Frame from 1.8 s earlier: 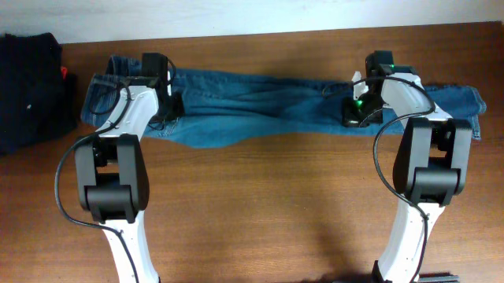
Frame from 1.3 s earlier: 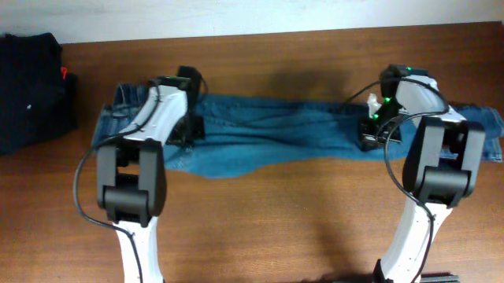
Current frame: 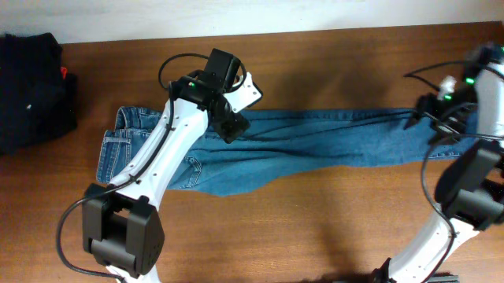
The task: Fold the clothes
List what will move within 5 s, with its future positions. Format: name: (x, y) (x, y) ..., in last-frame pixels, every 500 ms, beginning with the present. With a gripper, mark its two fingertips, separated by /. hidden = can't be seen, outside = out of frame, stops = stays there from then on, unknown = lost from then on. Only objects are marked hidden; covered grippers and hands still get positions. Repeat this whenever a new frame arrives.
blue jeans: (291, 144) (291, 144) (291, 144) (291, 144) (291, 144) (291, 144) (291, 144) (291, 144) (291, 139) (291, 137) (292, 134)
robot's left gripper: (219, 105)/(239, 129) (222, 116)/(240, 143) (225, 118)/(236, 144) (204, 115)/(212, 148) (172, 117)/(180, 149) (163, 123)/(169, 146) (167, 133)/(172, 153) (168, 141)/(168, 142) (170, 117)/(170, 118) (173, 114)/(173, 115) (176, 100)/(176, 101)
robot's right gripper: (407, 129)/(429, 144) (431, 134)/(461, 161) stops

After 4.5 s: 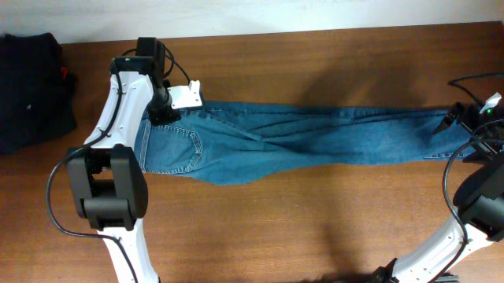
robot's left gripper: (173, 114)/(173, 115) (176, 100)/(176, 101) (177, 93)/(183, 107) (157, 71)/(185, 91) (158, 108)/(175, 112) (164, 122)/(180, 124) (165, 128)/(181, 130) stops
robot's right gripper: (433, 133)/(463, 159) (433, 133)/(463, 159) (433, 133)/(463, 159) (433, 133)/(463, 159) (433, 133)/(463, 159) (436, 128)/(465, 154) (423, 114)/(441, 133) (370, 87)/(386, 104) (369, 107)/(380, 122) (366, 114)/(375, 127) (368, 121)/(368, 121)

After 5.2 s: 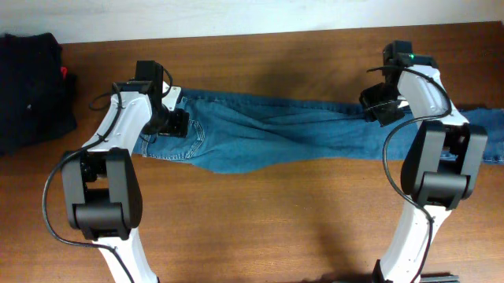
robot's left gripper: (162, 129)/(185, 130) (163, 129)/(185, 131) (163, 128)/(185, 130) (176, 92)/(176, 92) (192, 106)/(192, 106) (182, 114)/(182, 114) (169, 115)/(169, 115) (168, 116)/(168, 116) (167, 116)/(167, 116) (163, 117)/(173, 116) (163, 117)/(173, 116)
robot's right gripper: (368, 119)/(369, 119) (380, 109)/(380, 109) (377, 85)/(397, 106) (374, 117)/(375, 117) (342, 115)/(342, 115) (348, 135)/(348, 135) (394, 127)/(394, 127) (453, 139)/(453, 139) (489, 149)/(489, 149) (502, 116)/outside (491, 123)/(501, 129)

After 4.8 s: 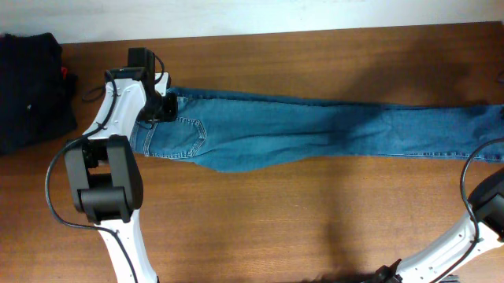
blue jeans: (296, 128) (296, 128) (292, 129) (291, 129) (291, 129) (291, 129) (291, 129) (290, 129) (287, 129) (288, 126) (268, 126)
robot's left gripper: (163, 117)/(173, 116) (163, 117)/(173, 116) (156, 117)/(179, 115) (156, 117)/(180, 115) (156, 117)/(180, 115) (156, 118)/(180, 115) (156, 118)/(180, 115) (156, 118)/(179, 115) (154, 117)/(177, 114) (151, 95)/(176, 92) (151, 94)/(176, 91)
robot's right gripper: outside (478, 135)/(488, 141) (493, 124)/outside (502, 138)/outside (488, 143)/outside (486, 134)/outside (492, 129)/outside (489, 130)/(496, 138) (486, 136)/(486, 136) (499, 85)/(500, 86) (373, 80)/(374, 80)

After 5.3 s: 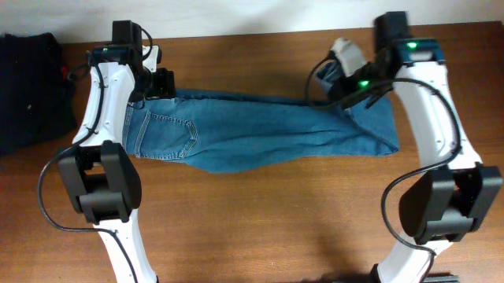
blue jeans: (256, 126) (249, 128) (247, 128) stops
robot's left gripper: (149, 94)/(174, 91) (147, 95)/(173, 92) (147, 96)/(173, 92) (147, 96)/(173, 93) (148, 98)/(174, 95) (148, 102)/(174, 98) (148, 102)/(174, 99) (148, 102)/(174, 99) (147, 102)/(174, 99) (145, 104)/(174, 100) (143, 105)/(177, 100)
robot's right gripper: (328, 98)/(328, 97) (304, 126)/(305, 126) (295, 142)/(296, 141) (279, 147)/(303, 130) (297, 116)/(302, 114) (298, 116)/(298, 116) (294, 119)/(302, 117) (305, 131)/(305, 131) (301, 141)/(302, 141) (333, 102)/(344, 102) (380, 115)/(412, 122)

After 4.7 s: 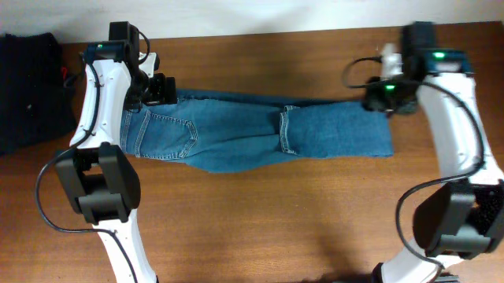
blue jeans: (245, 129) (245, 129) (245, 129) (245, 129) (246, 128) (252, 124) (253, 117) (237, 118) (227, 121) (216, 124) (211, 125)
robot's left gripper: (143, 105)/(176, 100) (143, 105)/(177, 100) (143, 105)/(177, 100) (143, 105)/(177, 100) (142, 102)/(177, 97) (141, 95)/(176, 90) (134, 70)/(171, 65) (104, 77)/(143, 68) (79, 86)/(117, 73) stops
robot's right gripper: (365, 105)/(387, 108) (373, 125)/(406, 131) (368, 136)/(393, 140) (364, 138)/(392, 143) (376, 143)/(377, 143) (402, 109)/(403, 109) (376, 75)/(377, 75) (282, 77)/(283, 77) (224, 107)/(225, 106) (187, 134)/(188, 134) (173, 126)/(174, 125)

